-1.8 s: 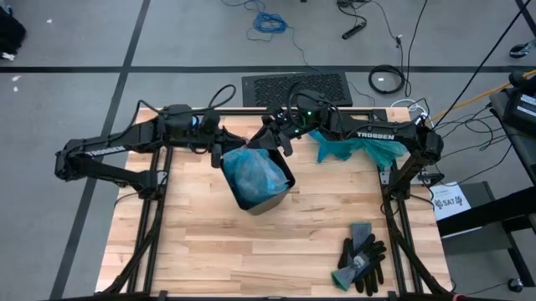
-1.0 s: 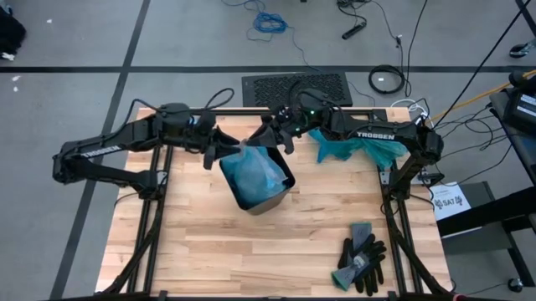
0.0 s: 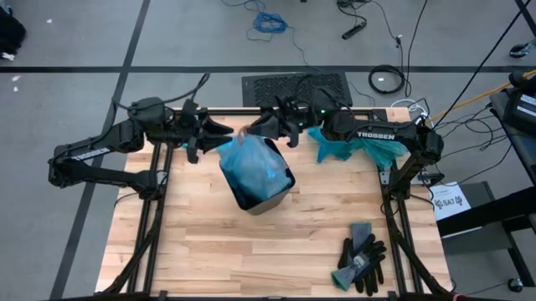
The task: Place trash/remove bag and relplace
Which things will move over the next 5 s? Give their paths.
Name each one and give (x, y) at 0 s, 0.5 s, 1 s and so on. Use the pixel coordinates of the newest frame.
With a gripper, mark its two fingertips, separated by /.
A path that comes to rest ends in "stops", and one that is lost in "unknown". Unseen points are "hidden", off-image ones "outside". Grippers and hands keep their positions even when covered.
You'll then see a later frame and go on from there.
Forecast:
robot's left gripper: (233, 131)/(232, 138) (237, 131)/(237, 138) (248, 132)/(250, 139) (260, 152)/(262, 160) (258, 152)/(259, 160) (245, 133)/(247, 140) (244, 124)/(247, 132) (245, 127)/(248, 135) (244, 119)/(248, 126) (245, 121)/(248, 129) (250, 122)/(254, 130)
robot's right gripper: (248, 128)/(248, 128) (244, 122)/(244, 122) (243, 124)/(243, 124) (247, 115)/(247, 115) (252, 105)/(252, 105) (245, 122)/(245, 122) (244, 129)/(244, 129) (243, 126)/(243, 126) (242, 135)/(242, 135) (251, 115)/(251, 115) (248, 120)/(248, 120)

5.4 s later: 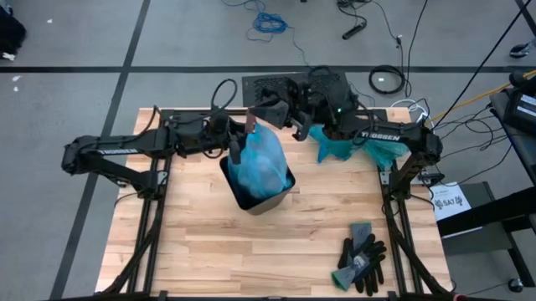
robot's left gripper: (258, 128)/(262, 134) (257, 130)/(262, 136) (256, 131)/(260, 138) (252, 130)/(256, 137) (252, 131)/(255, 138) (251, 134)/(255, 141) (251, 135)/(255, 142) (242, 128)/(245, 134) (236, 130)/(239, 136) stops
robot's right gripper: (255, 107)/(255, 107) (264, 86)/(264, 86) (247, 112)/(247, 112) (253, 129)/(253, 129) (267, 124)/(267, 123) (276, 130)/(278, 123) (281, 122)/(286, 115) (257, 122)/(262, 115) (247, 143)/(248, 136) (257, 131)/(257, 125) (247, 134)/(247, 132)

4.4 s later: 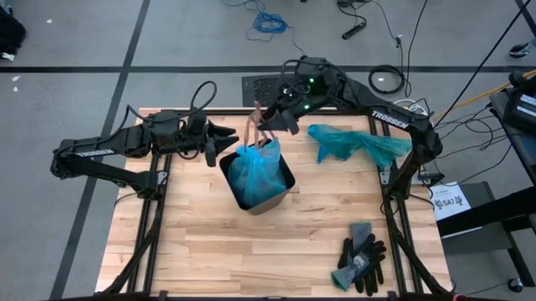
filled light blue trash bag: (255, 171) (255, 168) (260, 162) (292, 141) (324, 120) (350, 111) (351, 145) (352, 180) (350, 188) (349, 192) (348, 194)
robot's left gripper: (236, 131)/(239, 137) (236, 131)/(239, 137) (228, 128)/(231, 134) (215, 126)/(218, 132) (214, 131)/(217, 137) stops
robot's right gripper: (258, 128)/(258, 123) (249, 138)/(249, 133) (241, 119)/(241, 119) (268, 53)/(268, 53) (324, 3)/(324, 3) (372, 63)/(372, 63) (352, 117)/(352, 117) (344, 188)/(344, 188) (335, 211)/(335, 211) (335, 223)/(342, 221) (336, 217)/(344, 216)

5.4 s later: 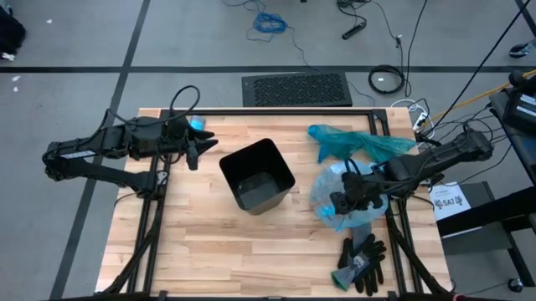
empty teal trash bag: (358, 145) (358, 145) (358, 145) (358, 145) (358, 145) (358, 145) (358, 145) (358, 145) (358, 145) (357, 145) (346, 133)
robot's left gripper: (215, 134)/(218, 140) (218, 135)/(221, 142) (221, 137)/(225, 144) (221, 137)/(225, 144) (221, 137)/(225, 144) (220, 133)/(224, 140) (218, 128)/(223, 134) (217, 123)/(223, 128) (220, 124)/(226, 129) (221, 124)/(226, 129) (214, 120)/(220, 124)
robot's right gripper: (336, 213)/(343, 213) (350, 216)/(359, 215) (346, 229)/(353, 229) (367, 224)/(376, 224) (350, 164)/(355, 165) (327, 142)/(333, 140) (327, 142)/(331, 135) (334, 145)/(334, 132) (326, 147)/(325, 130) (323, 152)/(322, 137) (316, 134)/(316, 133)

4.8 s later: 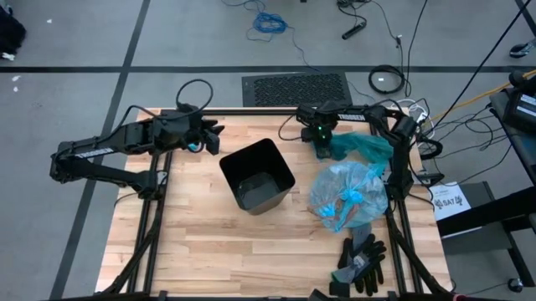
empty teal trash bag: (355, 145) (333, 114) (302, 101) (265, 116) (260, 135) (258, 142) (246, 149) (234, 156) (238, 169) (243, 172) (253, 169)
robot's left gripper: (218, 122)/(224, 126) (212, 120)/(219, 125) (212, 128)/(217, 134) (204, 128)/(210, 133) (204, 130)/(210, 136) (205, 131)/(210, 137) (201, 131)/(206, 137) (192, 130)/(197, 135) (190, 132)/(195, 138) (184, 136)/(189, 141) (191, 137)/(194, 142)
robot's right gripper: (322, 147)/(322, 146) (307, 104)/(307, 104) (291, 73)/(291, 73) (253, 106)/(253, 106) (253, 121)/(253, 121) (245, 133)/(245, 133) (217, 151)/(217, 151) (216, 139)/(216, 139) (227, 160)/(227, 160) (228, 170)/(228, 170) (247, 167)/(247, 167)

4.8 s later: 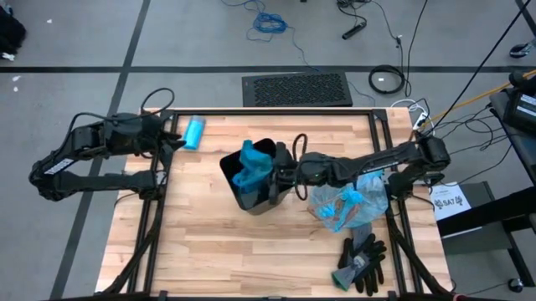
empty teal trash bag: (254, 170) (253, 168) (252, 167) (253, 167) (254, 167) (255, 167) (255, 171) (253, 176) (252, 181) (252, 185) (253, 188)
robot's left gripper: (184, 137)/(189, 142) (199, 135)/(201, 141) (229, 139)/(231, 144) (240, 139)/(242, 144) (247, 145)/(249, 150) (248, 148)/(248, 148) (245, 149)/(245, 149) (243, 147)/(243, 147) stops
robot's right gripper: (248, 169)/(248, 169) (246, 160)/(246, 158) (245, 168)/(246, 160) (245, 169)/(247, 160) (246, 170)/(247, 161) (246, 169)/(247, 160) (268, 164)/(270, 155) (299, 173)/(301, 165) (294, 165)/(293, 159) (267, 162)/(267, 162) (253, 175)/(253, 175)

